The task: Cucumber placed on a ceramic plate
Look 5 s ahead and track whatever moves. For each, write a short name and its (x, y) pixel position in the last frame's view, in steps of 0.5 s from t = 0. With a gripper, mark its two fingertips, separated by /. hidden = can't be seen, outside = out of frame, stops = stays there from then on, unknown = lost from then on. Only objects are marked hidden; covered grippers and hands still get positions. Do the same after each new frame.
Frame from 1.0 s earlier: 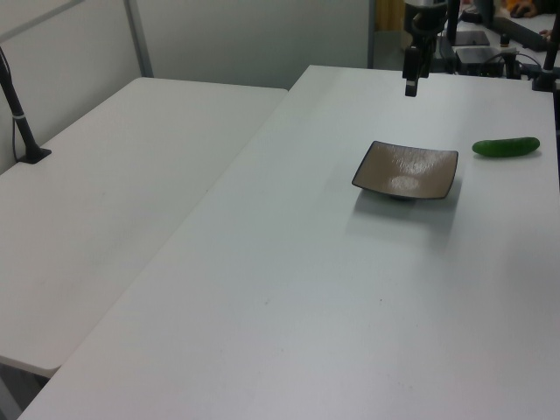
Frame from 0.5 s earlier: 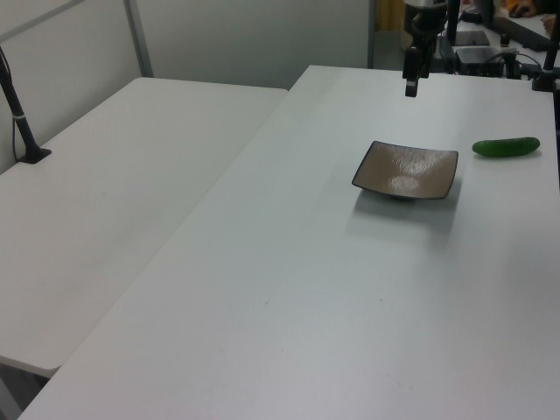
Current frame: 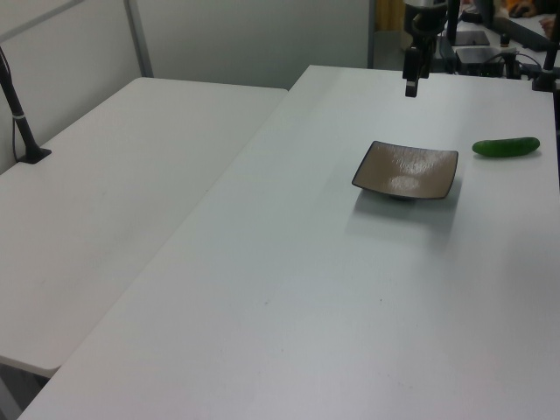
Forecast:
green cucumber: (506, 147) (506, 147) (506, 147) (506, 147) (506, 147) (506, 147) (506, 147) (506, 147) (506, 146) (504, 140) (480, 123)
gripper: (423, 79)/(411, 97) (429, 82)/(421, 100) (450, 90)/(453, 107) (470, 100)/(475, 117) (505, 103)/(506, 118) (509, 115)/(510, 130) (507, 123)/(510, 139) (508, 134)/(511, 150) (510, 147)/(512, 155) (508, 144)/(510, 152) (484, 120)/(484, 127)

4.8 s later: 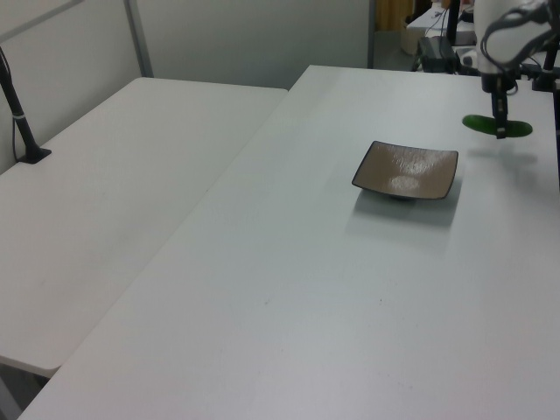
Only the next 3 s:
green cucumber: (497, 126) (449, 118) (416, 129) (406, 159) (403, 174) stops
gripper: (501, 129)/(502, 137) (445, 109)/(443, 114) (414, 139)/(411, 146) (411, 164)/(408, 171) (412, 159)/(406, 172) (410, 127)/(404, 140) (428, 65)/(416, 74)

